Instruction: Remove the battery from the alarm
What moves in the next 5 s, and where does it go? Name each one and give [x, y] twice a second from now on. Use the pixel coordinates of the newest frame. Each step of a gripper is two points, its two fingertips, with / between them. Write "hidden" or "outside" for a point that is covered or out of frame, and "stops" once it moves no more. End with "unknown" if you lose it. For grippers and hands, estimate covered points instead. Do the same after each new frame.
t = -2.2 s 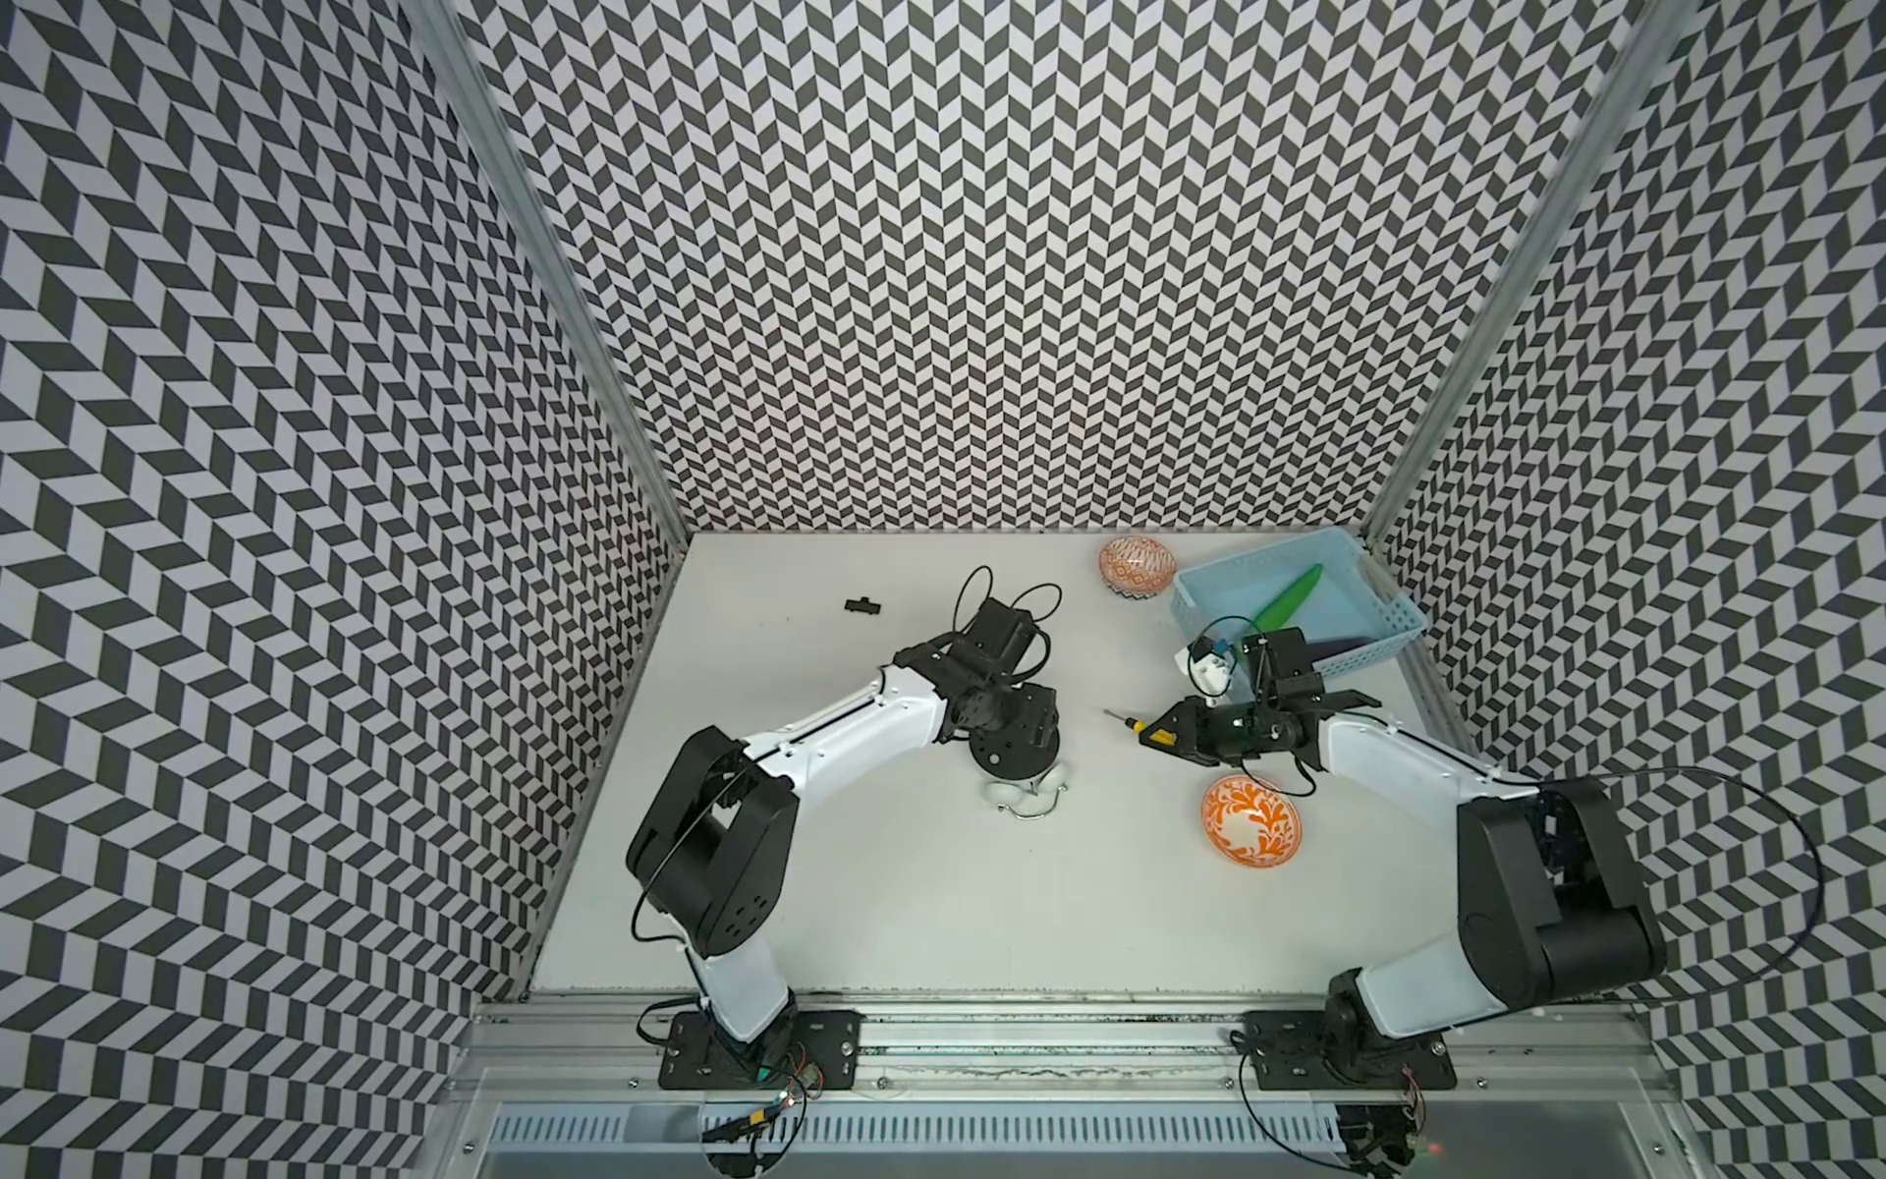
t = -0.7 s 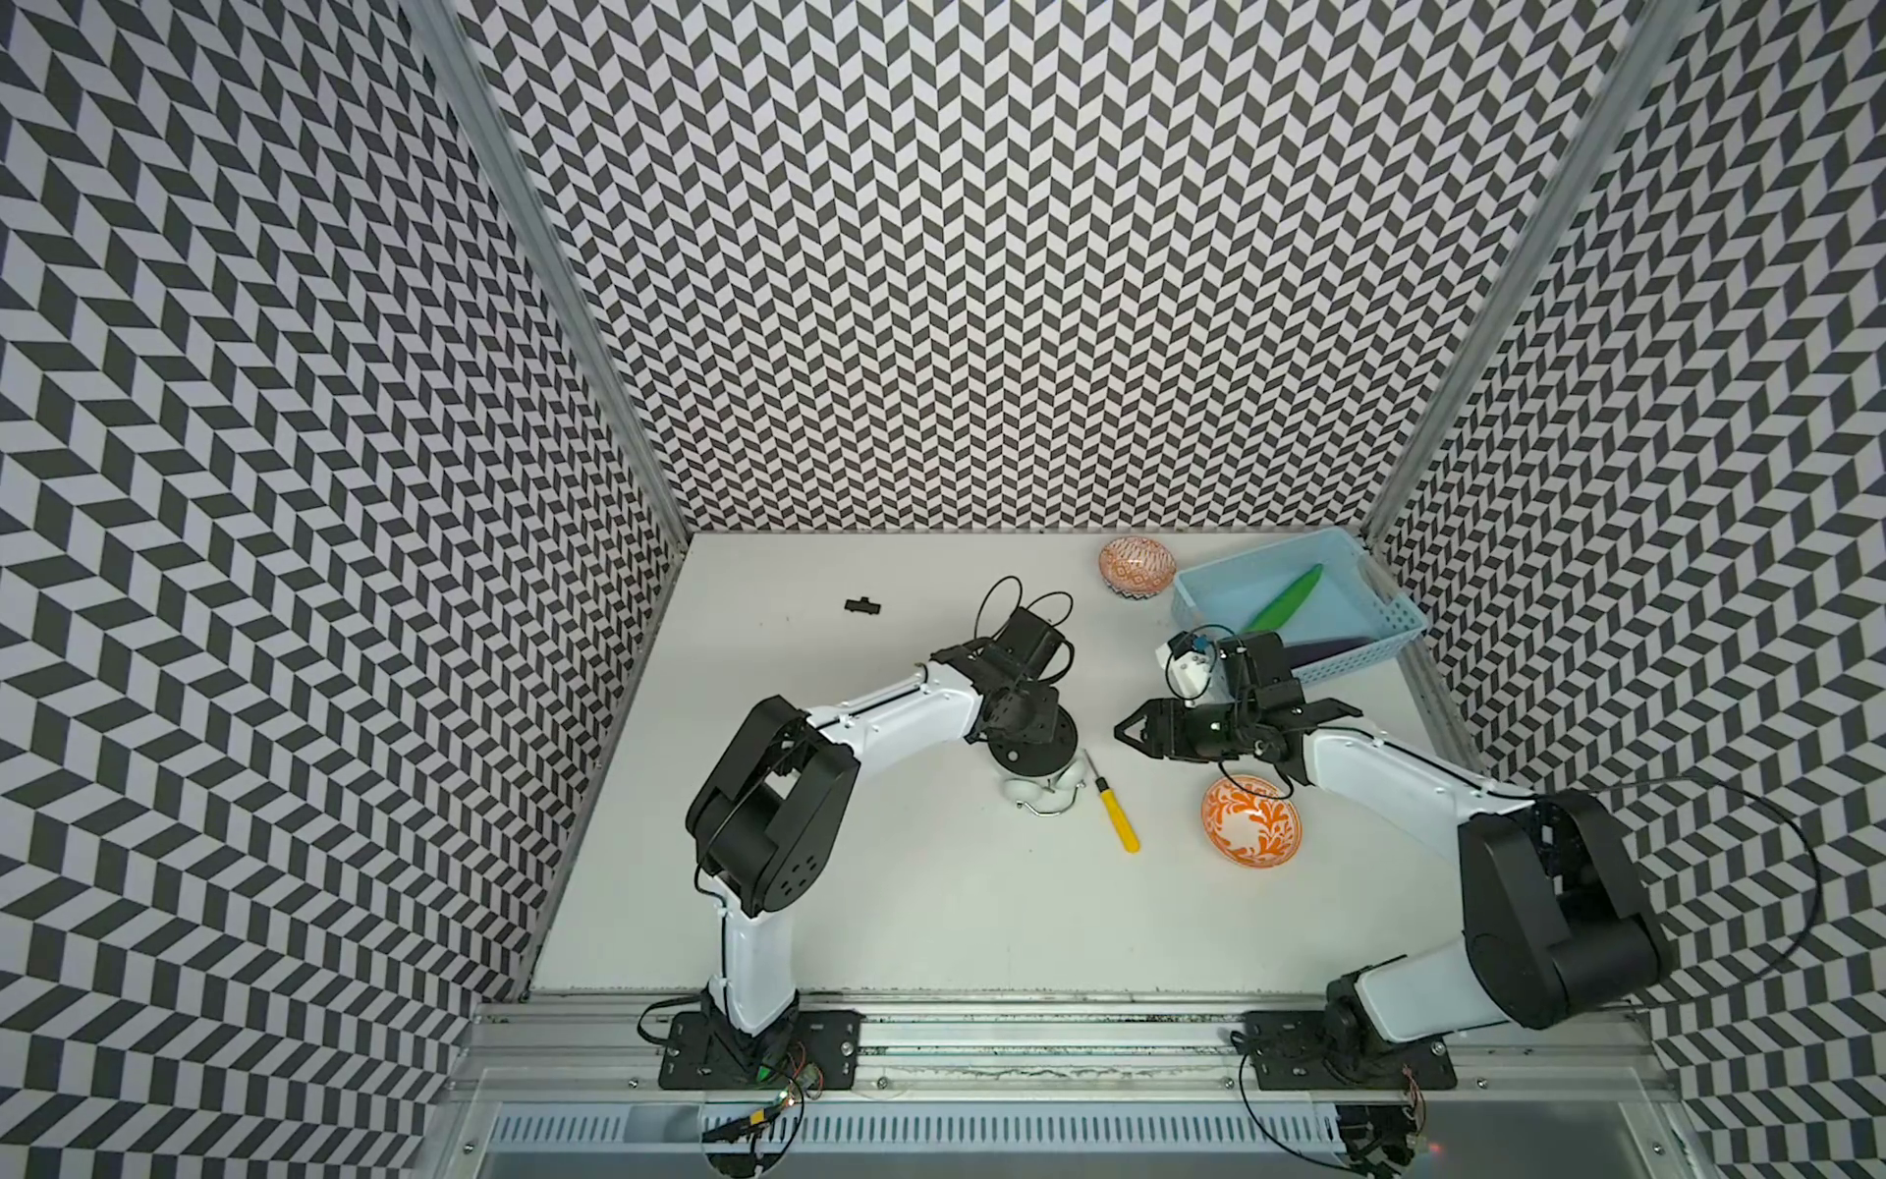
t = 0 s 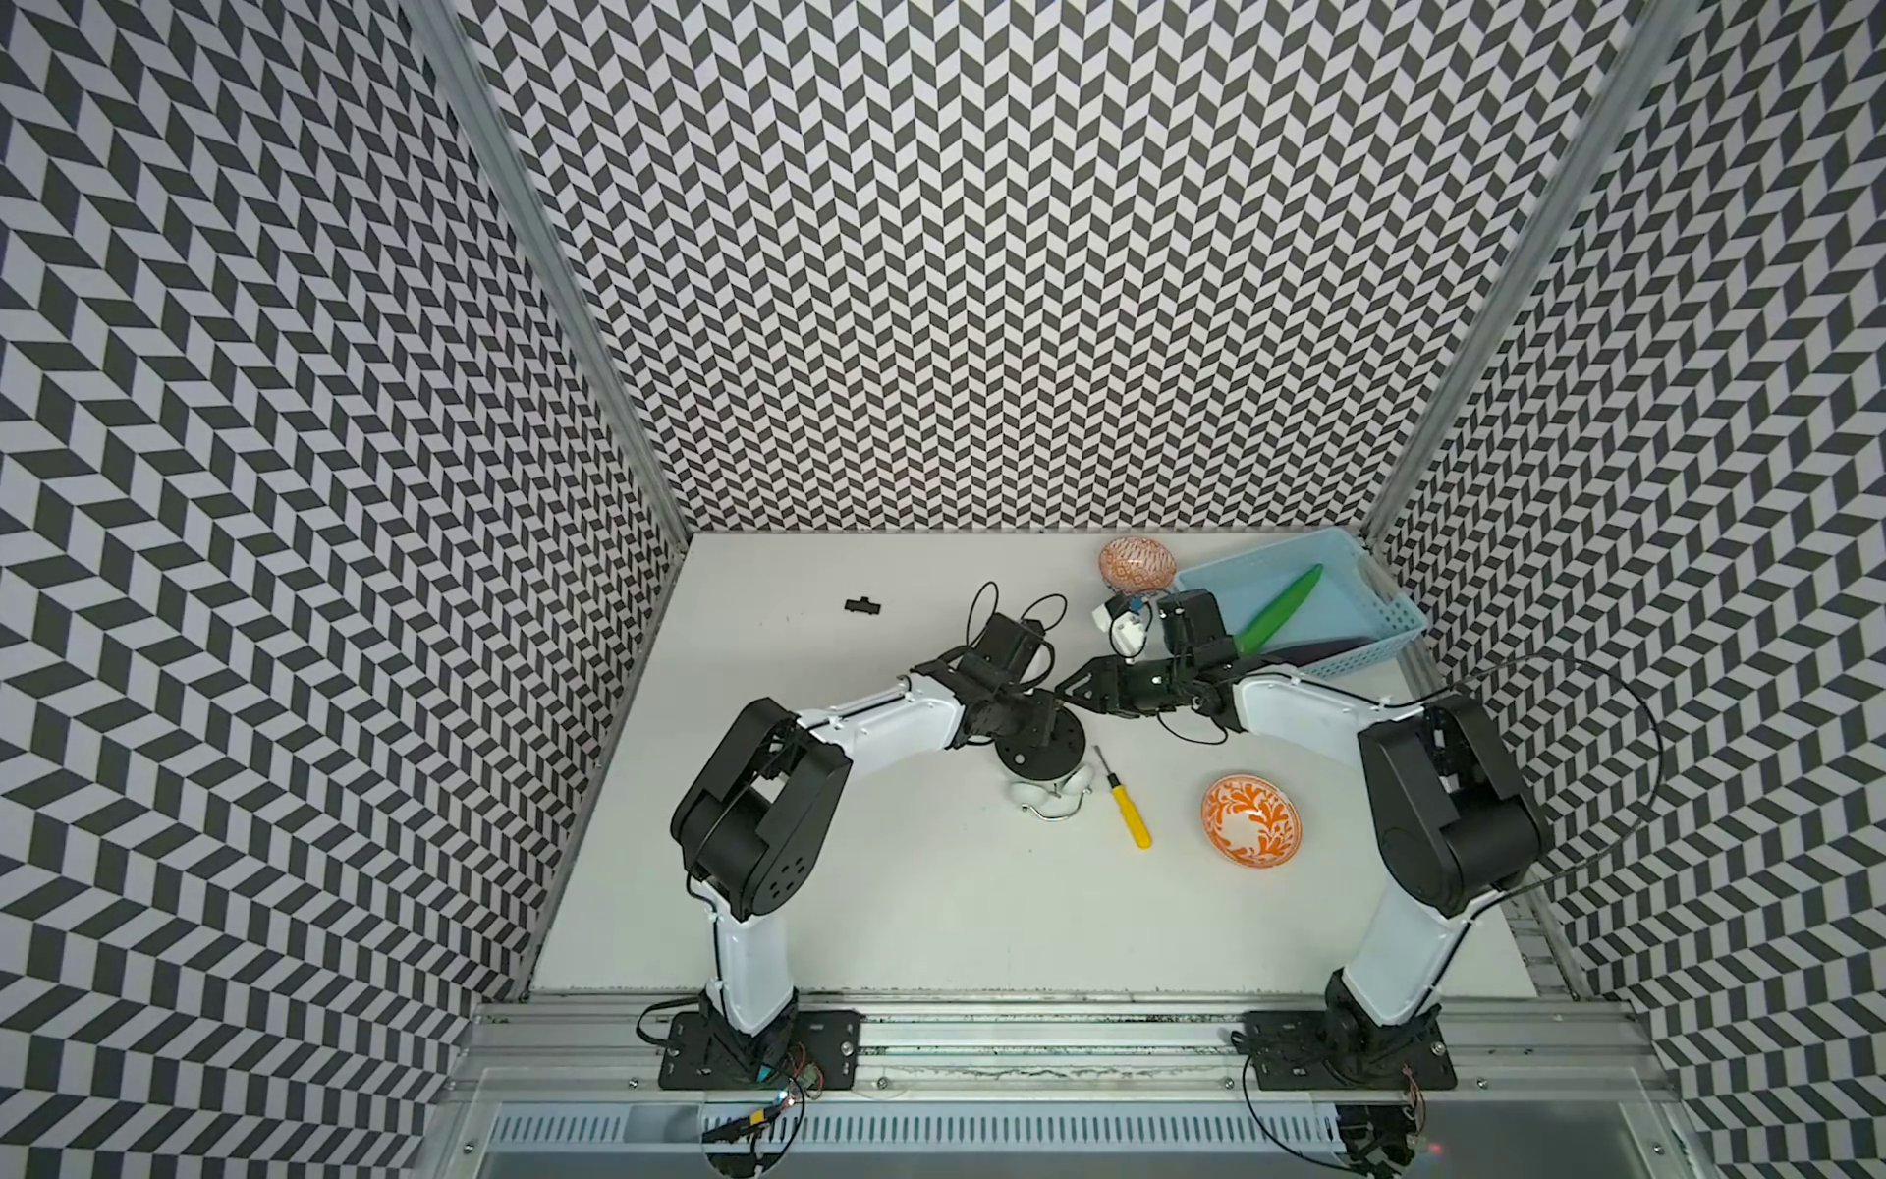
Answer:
white alarm clock with black back: [1043, 752] [1043, 752] [1043, 752] [1043, 752] [1029, 762] [1011, 775] stops
small dark battery: hidden hidden [1158, 772] [1171, 793] [1182, 811] hidden [1208, 854] stops
black battery cover: [860, 604] [860, 604] [860, 604] [860, 604] [860, 604] [860, 604] [860, 604] [860, 604] hidden [931, 687] [935, 695]
orange and white patterned bowl: [1249, 822] [1249, 822] [1262, 829] [1272, 847] stops
robot's left gripper: [1039, 719]/[1053, 722] [1033, 716]/[1058, 721] [981, 722]/[1046, 726] [973, 749]/[1032, 740] [990, 760]/[1023, 752] [997, 740]/[1028, 735] [870, 616]/[913, 605] [830, 600]/[864, 585] [849, 610]/[868, 605] [919, 664]/[937, 666] [920, 664]/[952, 663]
robot's right gripper: [1055, 692]/[1073, 695] [1055, 699]/[1060, 700] [1152, 715]/[1160, 718] [1149, 716]/[1184, 723] [1057, 739]/[1087, 742] [986, 841]/[1011, 834] [1067, 732]/[1102, 728] [1084, 731]/[1124, 728] [1089, 730]/[1128, 727] [1091, 738]/[1131, 736] [1077, 722]/[1113, 719]

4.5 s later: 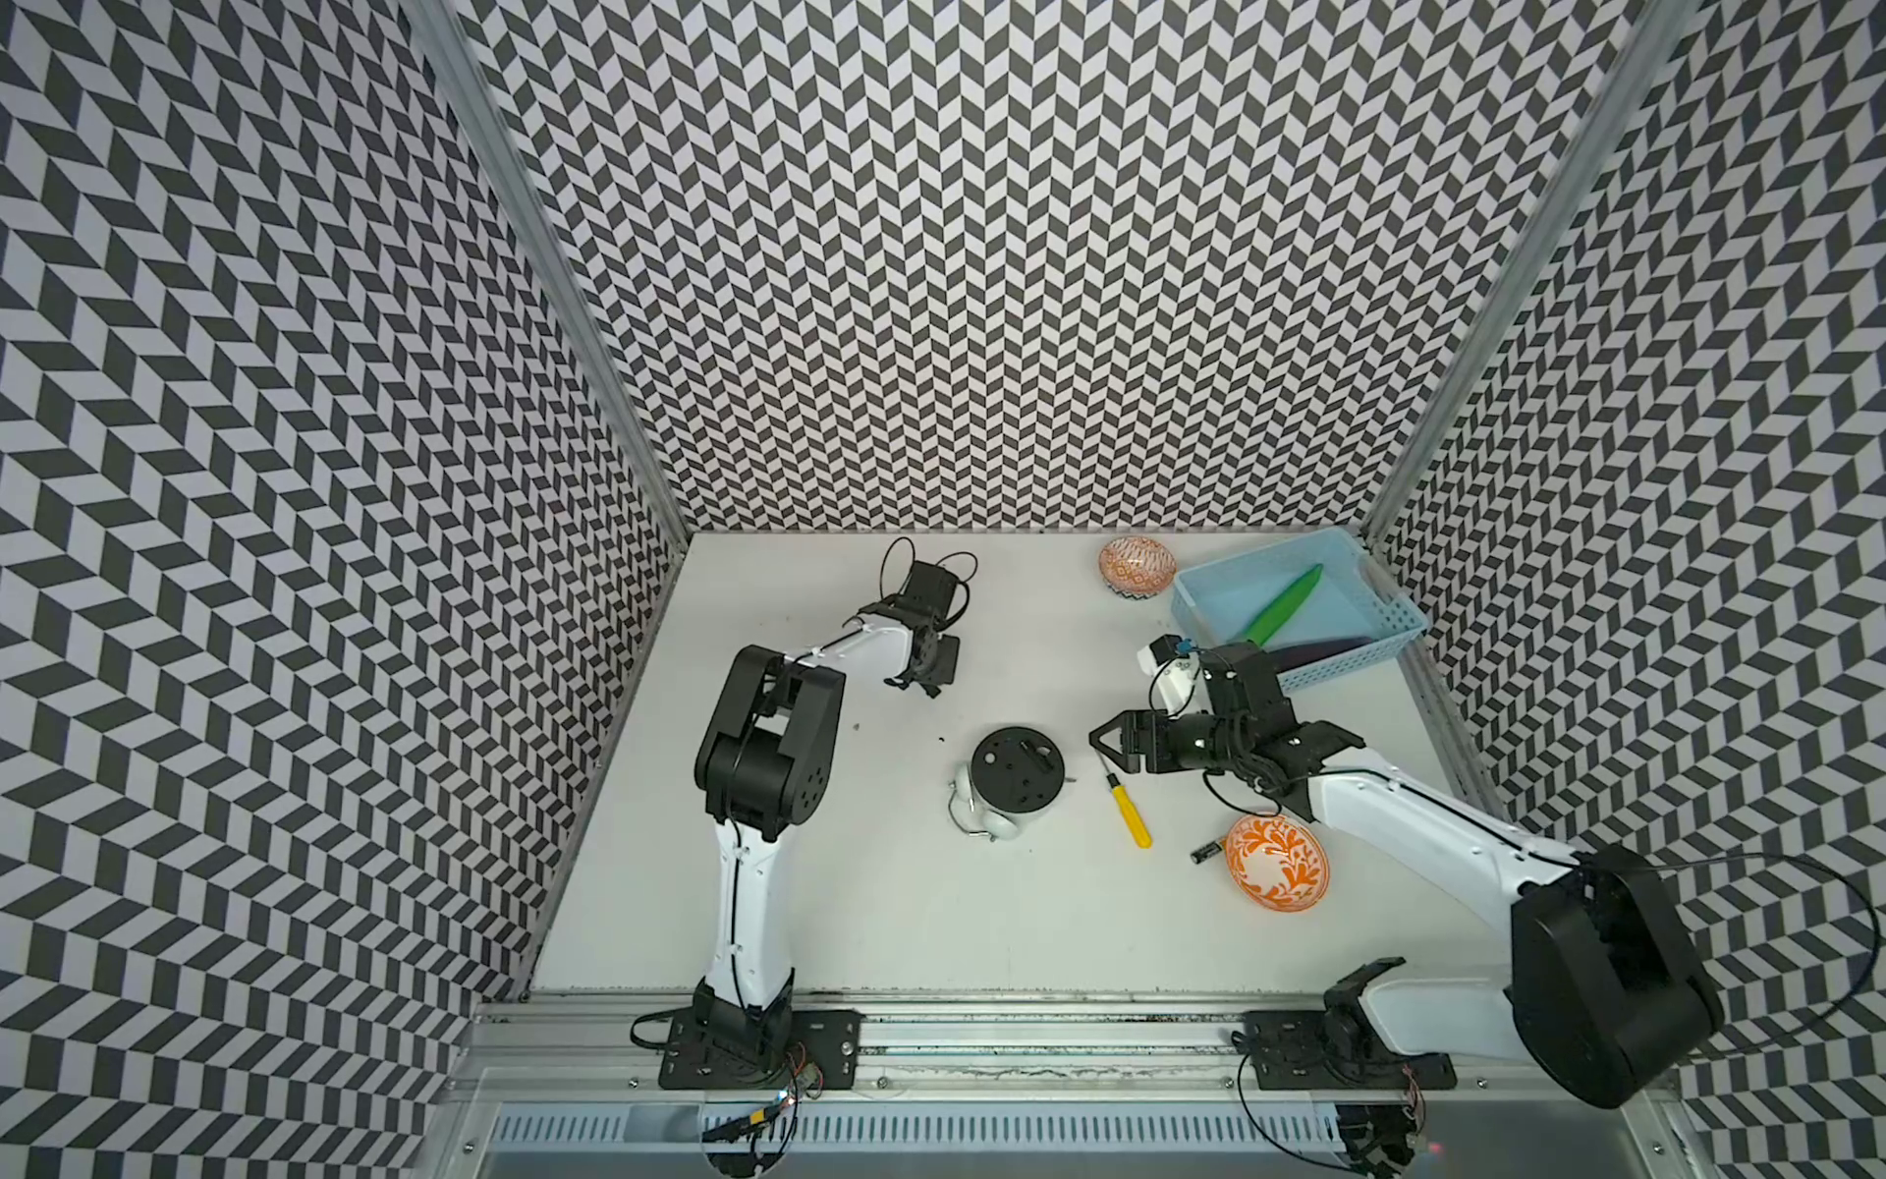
black battery cover: [931, 687] [935, 695] [941, 699] [948, 695] [966, 687] [975, 684] [1001, 676] [1045, 662] [1088, 648] [1106, 668] [1118, 696]
robot's left gripper: [919, 664]/[937, 666] [920, 664]/[952, 663] [924, 709]/[934, 704] [945, 703]/[950, 701] [955, 685]/[959, 682] [964, 688]/[971, 684] [965, 678]/[968, 676] [955, 682]/[970, 674] [937, 748]/[983, 740] [933, 809]/[970, 802] [932, 817]/[966, 812]
robot's right gripper: [1091, 738]/[1131, 736] [1077, 722]/[1113, 719] [1026, 681]/[1046, 682] [986, 676]/[995, 677] [975, 676]/[983, 678] [985, 674]/[994, 678] [977, 668]/[983, 670] [984, 665]/[985, 666] [1094, 624]/[1096, 625] [1122, 680]/[1124, 681] [1128, 693]/[1130, 694]

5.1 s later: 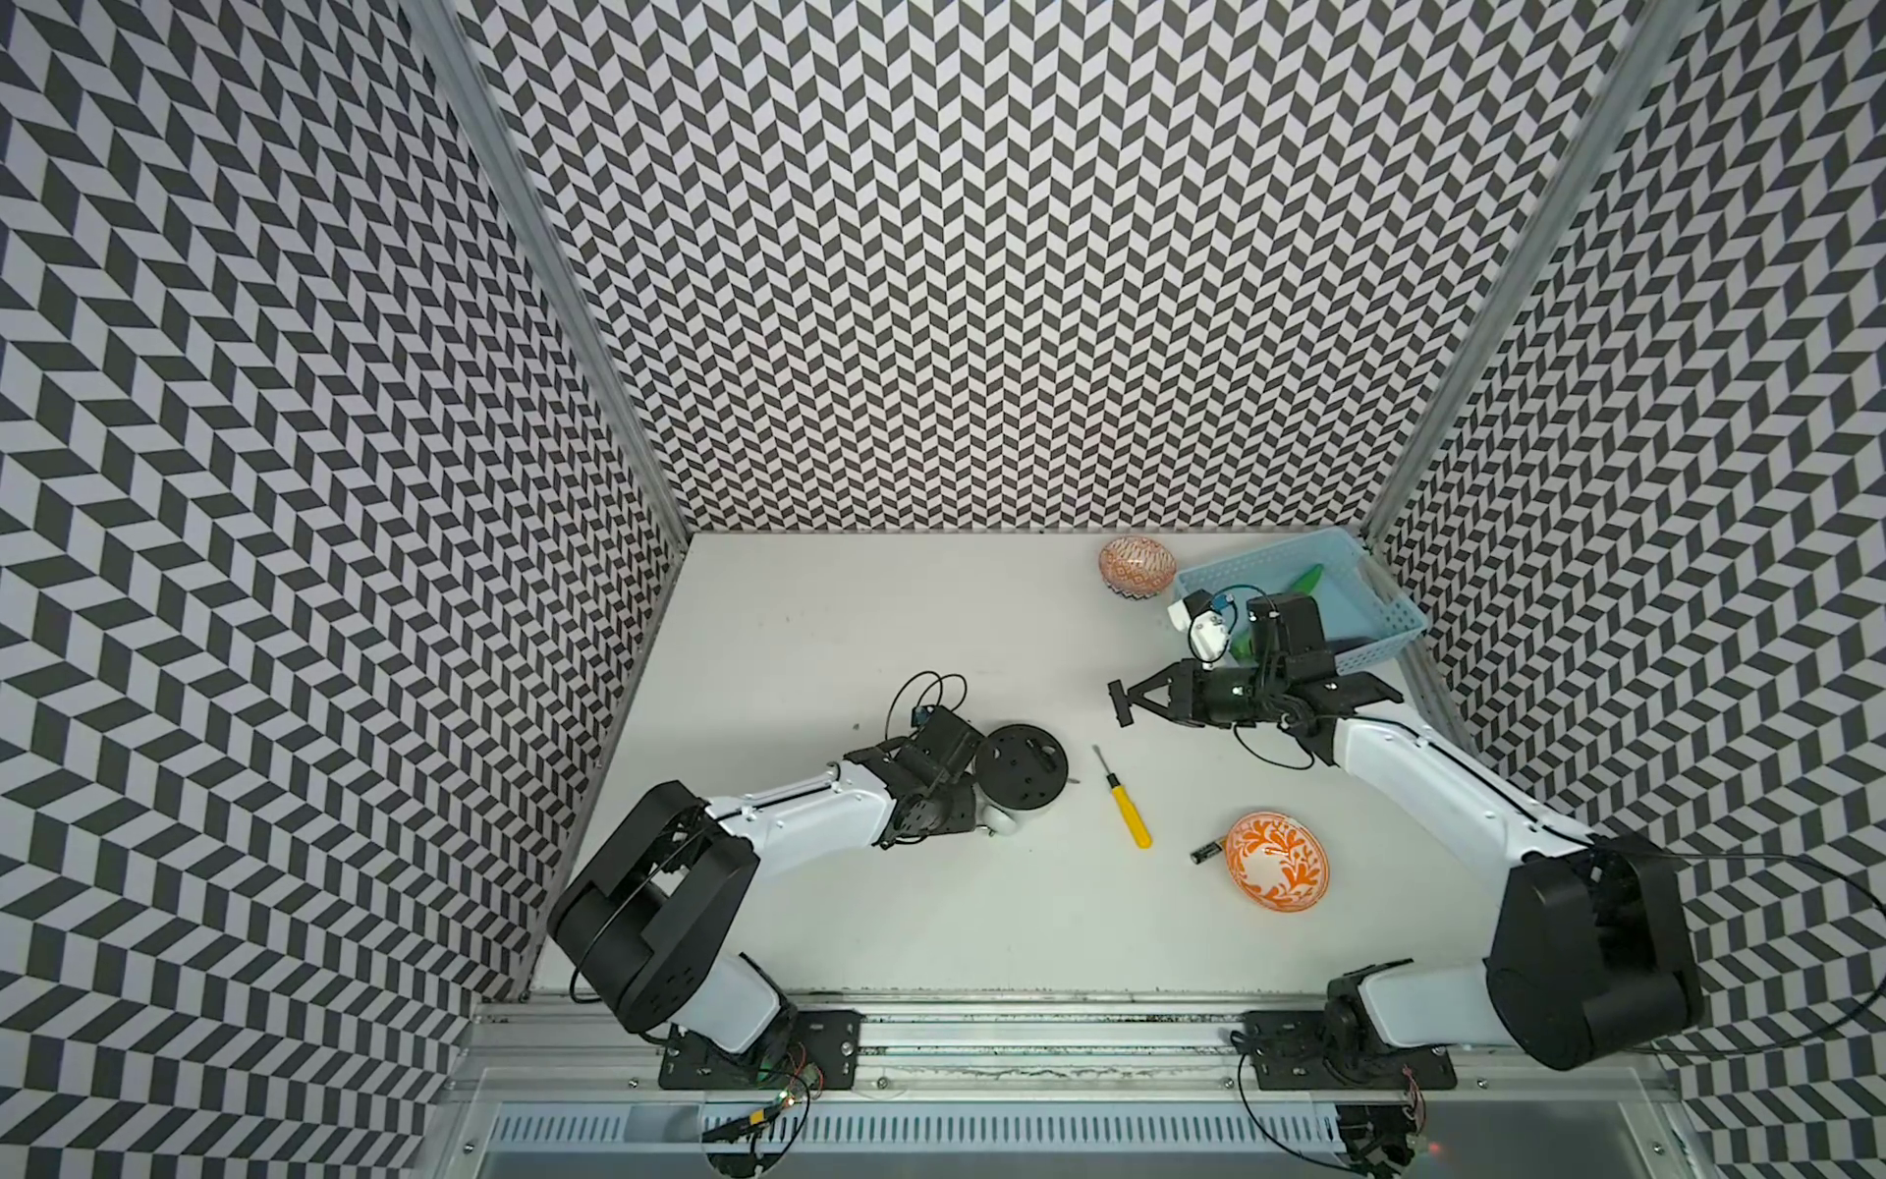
black battery cover: [1120, 702] [1087, 726] [1050, 745] stops
robot's left gripper: [928, 809]/[962, 805] [898, 756]/[938, 752] [907, 743]/[955, 736] [965, 762]/[1004, 752] [977, 771]/[1015, 759] stops
robot's right gripper: [1129, 695]/[1131, 695] [1096, 720]/[1098, 720] [1056, 733]/[1058, 734] stops

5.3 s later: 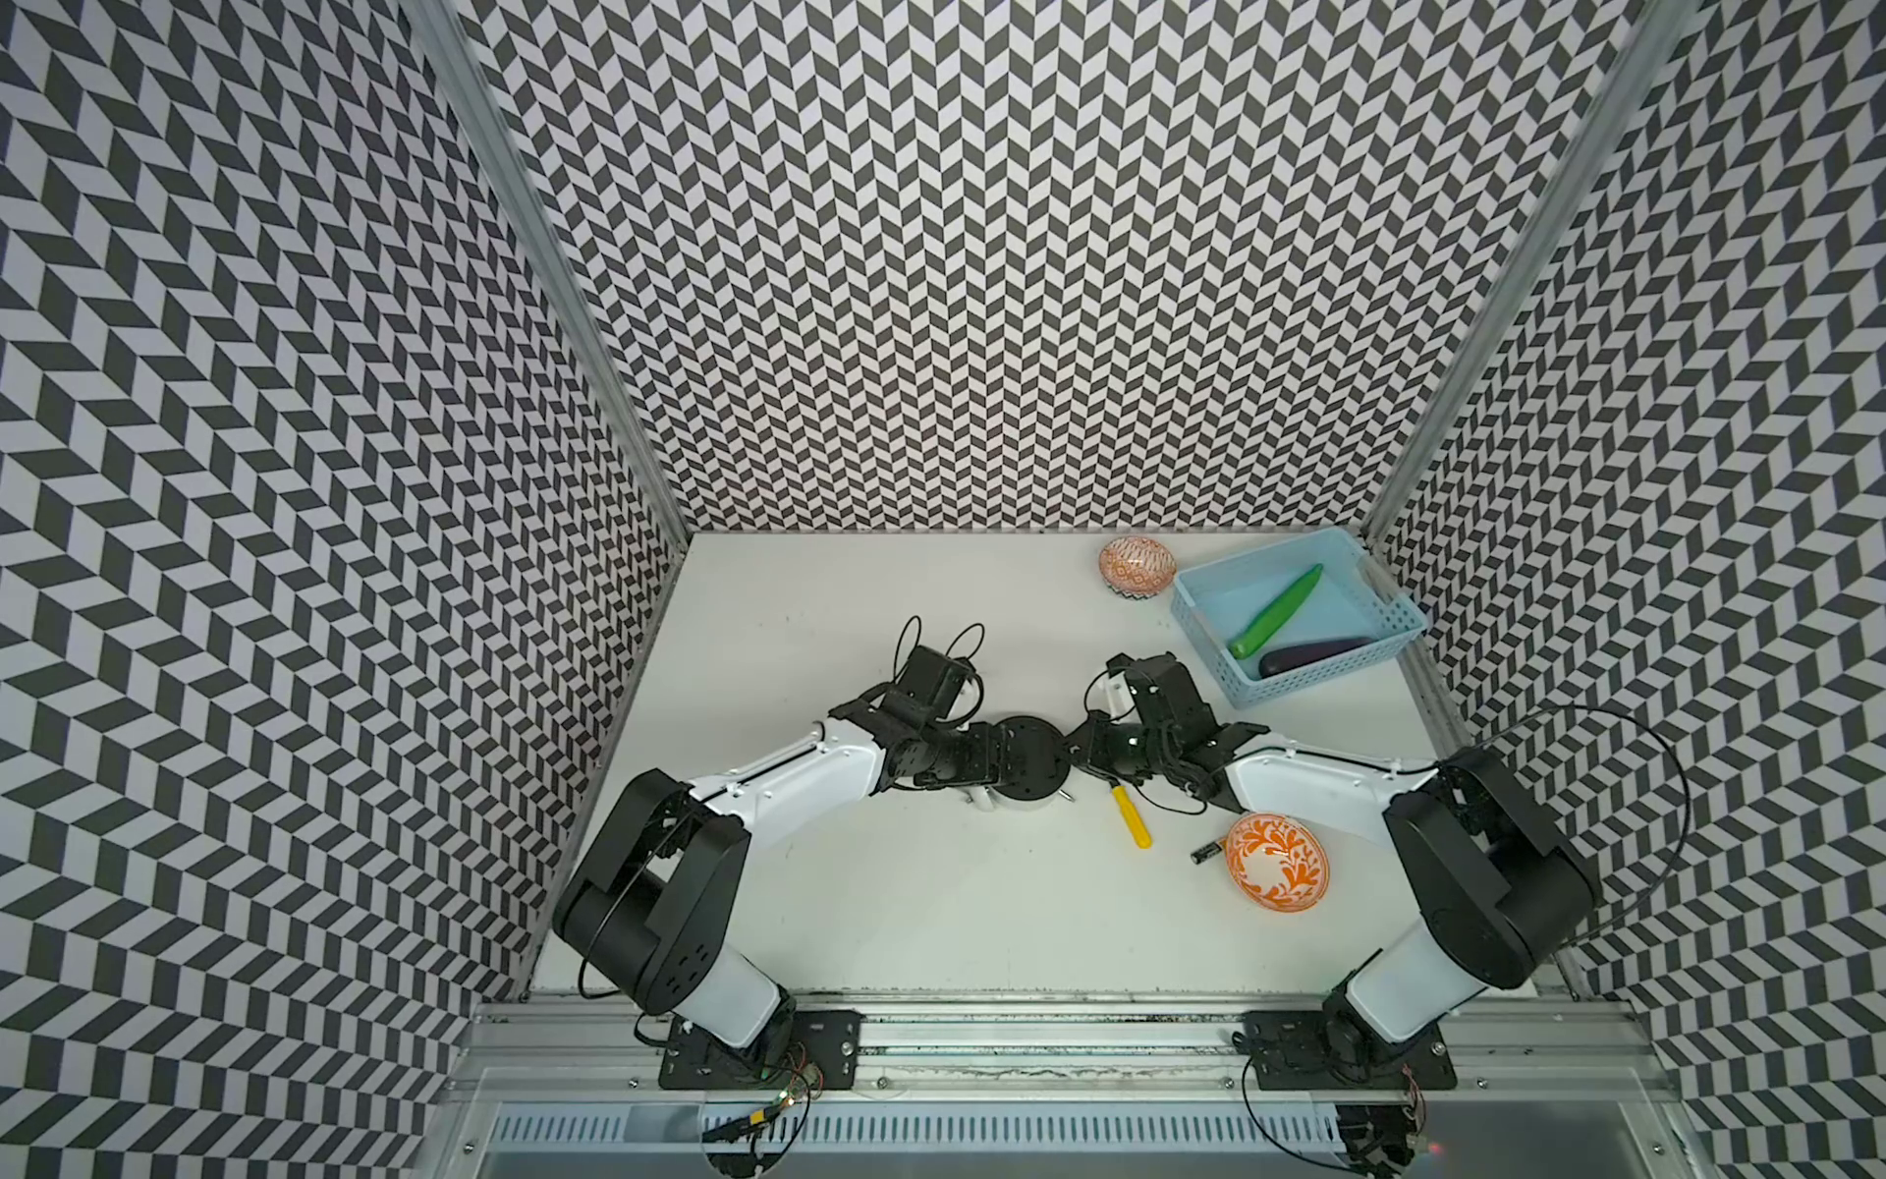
robot's left gripper: [977, 769]/[1020, 764] [978, 770]/[1021, 765] [977, 757]/[1020, 753] [972, 750]/[1016, 745] [971, 748]/[1014, 744] [975, 760]/[1016, 758] [981, 766]/[1020, 761] [917, 746]/[948, 733] [941, 786]/[954, 777] [952, 767]/[952, 767] [964, 749]/[964, 748]
robot's right gripper: [1055, 749]/[1057, 750] [1050, 749]/[1057, 751] [1046, 743]/[1063, 749] [1043, 740]/[1068, 748] [1053, 731]/[1083, 739] [1060, 749]/[1076, 754] [1052, 742]/[1062, 746] [1042, 694]/[1070, 696] [1069, 720]/[1109, 710] [1039, 776]/[1080, 741] [988, 826]/[1030, 758]

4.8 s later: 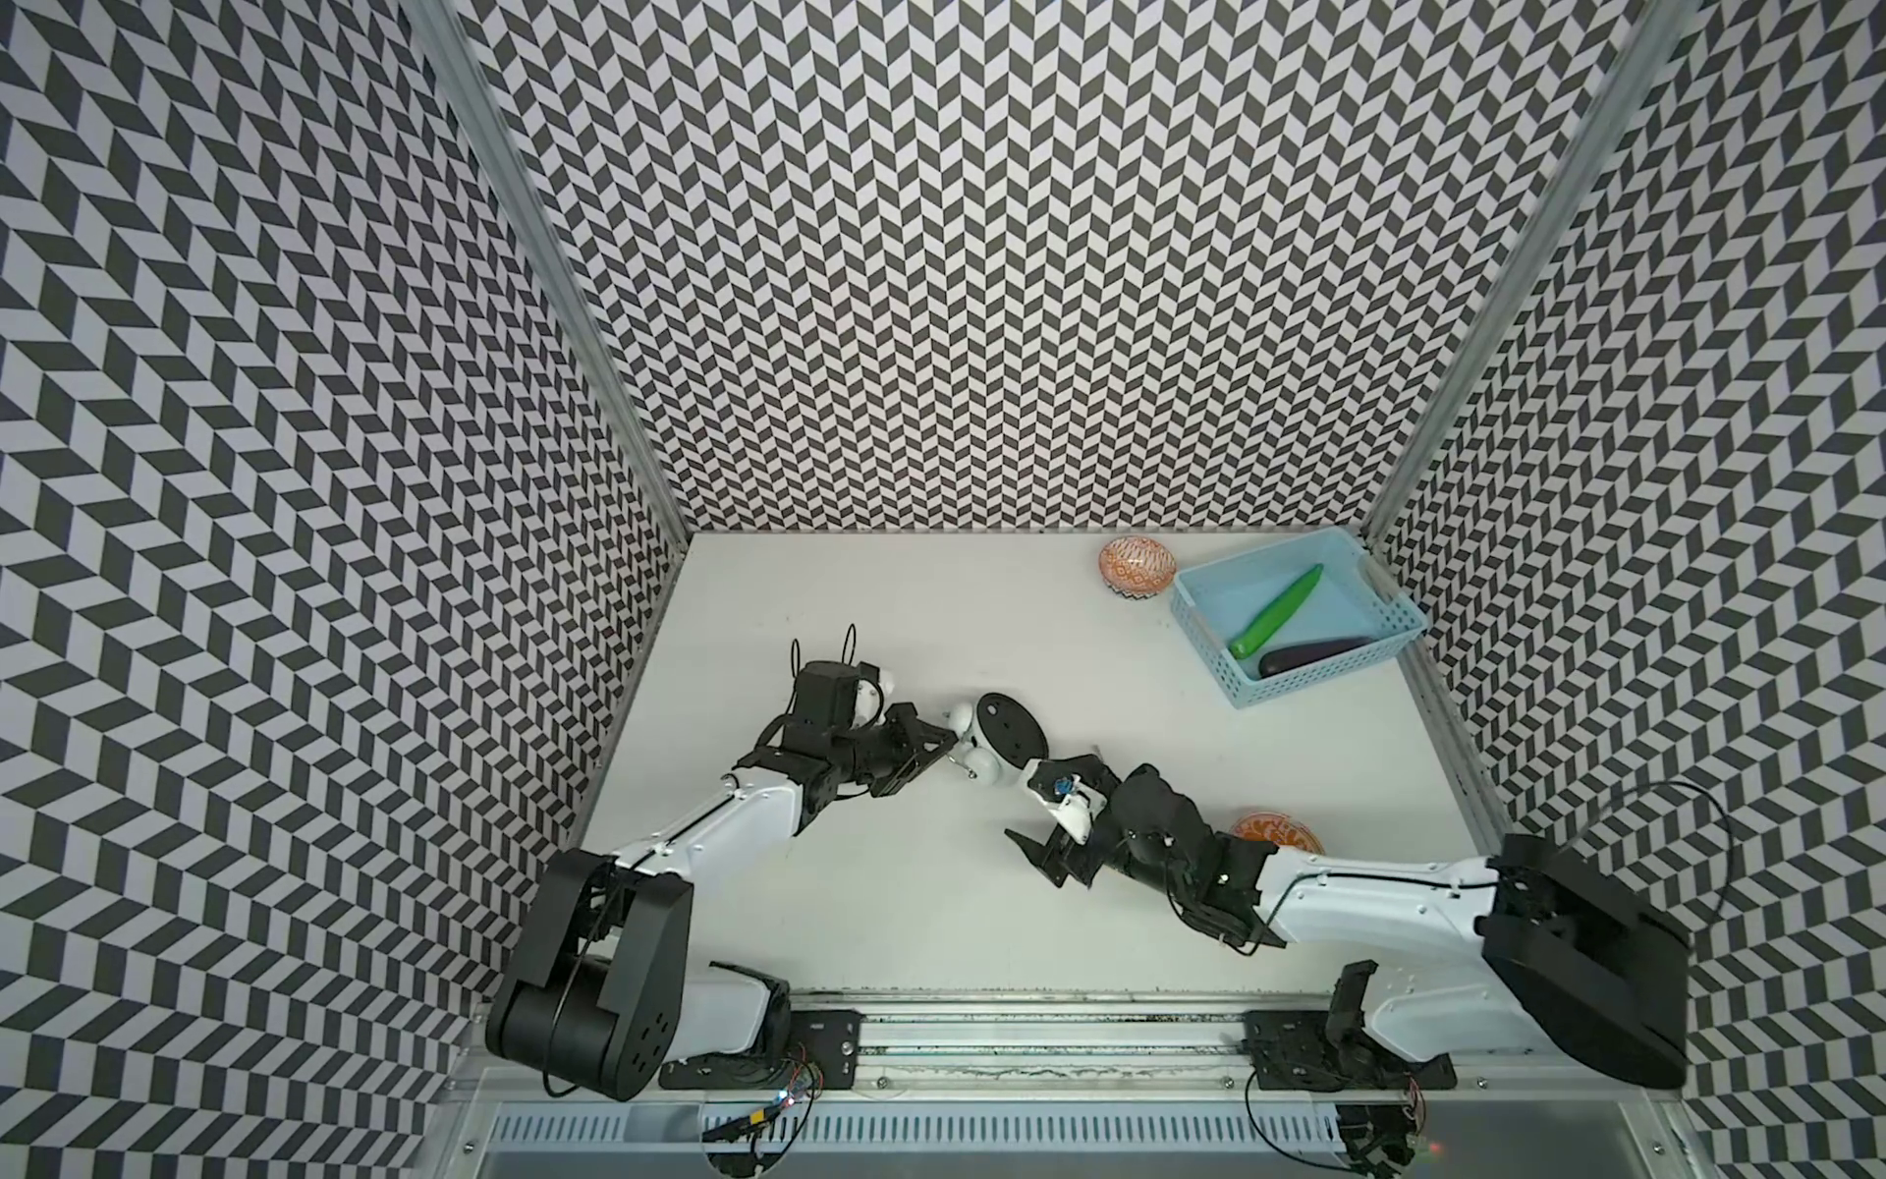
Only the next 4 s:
robot's left gripper: [953, 744]/[954, 743] [972, 750]/[973, 749] [962, 747]/[970, 735] [858, 685]/[905, 663] [873, 745]/[923, 727] [906, 774]/[952, 753] [788, 663]/[862, 643] [730, 719]/[801, 699] [744, 682]/[817, 672]
robot's right gripper: [1009, 831]/[1048, 766] [986, 804]/[1032, 746] [997, 792]/[1025, 758] [1009, 762]/[1027, 736] [992, 763]/[1006, 757] [1003, 722]/[1037, 718] [1246, 632]/[1328, 643] [1280, 708]/[1363, 725] [1252, 655]/[1330, 662]

